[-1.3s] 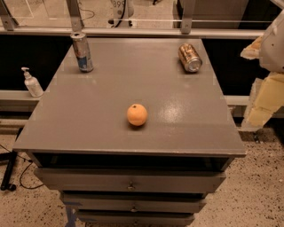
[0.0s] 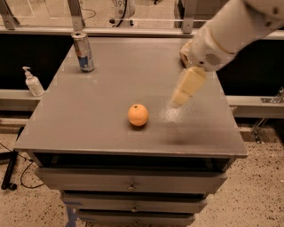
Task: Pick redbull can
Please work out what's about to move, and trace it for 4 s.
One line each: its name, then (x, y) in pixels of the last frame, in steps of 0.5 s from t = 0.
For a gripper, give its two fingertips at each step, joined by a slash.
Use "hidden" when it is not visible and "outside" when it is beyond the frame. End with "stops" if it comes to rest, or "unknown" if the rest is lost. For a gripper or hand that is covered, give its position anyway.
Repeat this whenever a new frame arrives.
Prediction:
silver and blue Red Bull can: (82, 52) (82, 52) (82, 52) (82, 52) (82, 52) (81, 52) (80, 52) (77, 52) (75, 51)
robot gripper: (173, 105)/(181, 51) (153, 97)/(166, 46) (132, 90)/(150, 40) (123, 84)/(144, 38) (101, 73)/(126, 33) (84, 68)/(108, 34) (68, 64)/(91, 35) (57, 59)/(76, 37) (62, 51)/(72, 39)

